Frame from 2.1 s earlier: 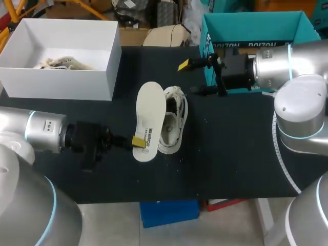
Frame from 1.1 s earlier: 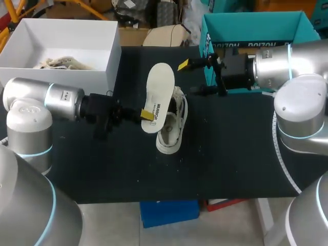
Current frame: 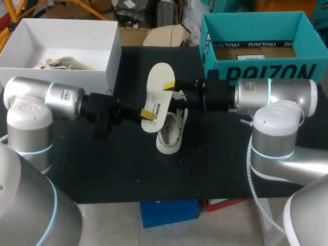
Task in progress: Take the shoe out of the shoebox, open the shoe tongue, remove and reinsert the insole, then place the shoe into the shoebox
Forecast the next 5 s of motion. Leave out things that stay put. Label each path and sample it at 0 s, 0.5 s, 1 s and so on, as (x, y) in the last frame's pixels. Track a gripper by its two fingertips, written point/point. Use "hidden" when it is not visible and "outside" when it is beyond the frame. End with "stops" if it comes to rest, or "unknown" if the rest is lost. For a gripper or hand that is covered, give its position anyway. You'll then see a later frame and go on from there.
robot's left gripper: (153, 118)/(153, 119) (153, 118)/(153, 119) (153, 118)/(153, 119) (147, 113)/(145, 117) (135, 114)/(121, 126) (153, 110)/(129, 119) (164, 110)/(135, 113) (172, 107)/(143, 107) (169, 92)/(141, 92) (171, 74)/(144, 74) (173, 63)/(147, 63)
robot's right gripper: (163, 88)/(167, 102) (160, 89)/(163, 98) (163, 89)/(164, 92) stops

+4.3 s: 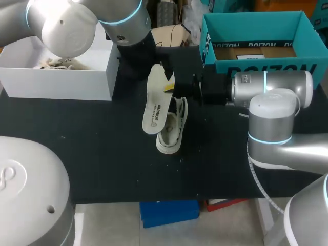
robot's left gripper: (169, 79)/(141, 78) (173, 68)/(147, 68) (173, 57)/(147, 58) (175, 66)/(148, 67) (170, 88)/(141, 90) (167, 111)/(137, 114) (163, 107)/(136, 114) (148, 107)/(129, 118) (137, 107)/(132, 121) (121, 95)/(133, 111) (121, 93)/(137, 107)

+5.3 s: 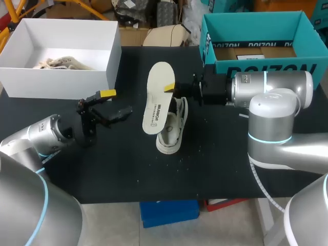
robot's left gripper: (115, 94)/(131, 108) (114, 95)/(125, 106) (119, 96)/(128, 108) (120, 96)/(129, 108) (127, 98)/(131, 107) (138, 98)/(139, 112) (144, 97)/(144, 112) (153, 99)/(153, 105) (158, 100)/(158, 102) stops
robot's right gripper: (164, 90)/(164, 91) (164, 90)/(164, 91) (164, 90)/(164, 91) (164, 90)/(164, 91) (164, 90)/(164, 91) (164, 90)/(164, 91) (164, 90)/(164, 91) (164, 90)/(164, 91) (164, 90)/(164, 91) (163, 87)/(165, 93) (163, 83)/(169, 99)

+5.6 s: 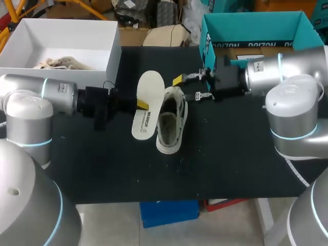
white insole: (148, 105) (147, 107) (149, 115) (151, 124) (150, 130) (145, 130) (134, 136) (126, 140) (125, 143) (118, 148) (113, 152)
robot's left gripper: (148, 108)/(148, 109) (147, 109)/(147, 110) (148, 116)/(147, 117) (152, 127)/(151, 128) (150, 132)/(149, 133) (146, 132)/(145, 133) (135, 138)/(134, 139) (126, 141)/(126, 142) (125, 145)/(125, 146) (117, 151)/(116, 152) (113, 154)/(113, 155)
robot's right gripper: (173, 84)/(184, 98) (173, 83)/(184, 97) (181, 96)/(196, 104) (204, 108)/(220, 117) (220, 113)/(237, 123) (215, 112)/(231, 125) (198, 107)/(215, 121) (194, 107)/(212, 120) (193, 108)/(212, 121) (180, 108)/(199, 123) (164, 108)/(183, 122)

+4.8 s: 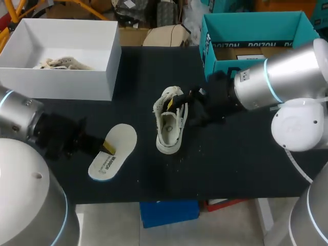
robot's right gripper: (169, 109)/(187, 123) (163, 109)/(182, 123) (158, 114)/(181, 116) (155, 115)/(179, 109) (154, 121)/(176, 107) (153, 120)/(171, 100) (161, 125)/(174, 102) (164, 130)/(172, 105) (162, 132)/(171, 108) (165, 130)/(173, 107) (168, 123)/(172, 110)

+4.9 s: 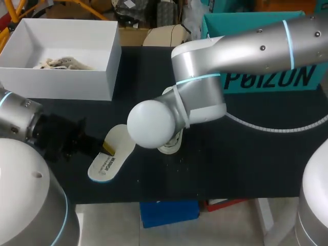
robot's right gripper: (167, 125)/(172, 108) (170, 123)/(174, 110) (172, 121)/(176, 111) (174, 116)/(174, 116) (170, 107)/(170, 107) (169, 99)/(169, 99) (168, 92)/(168, 91) (167, 88)/(167, 88) (162, 87)/(162, 87) (162, 93)/(162, 92) (162, 94)/(162, 94)

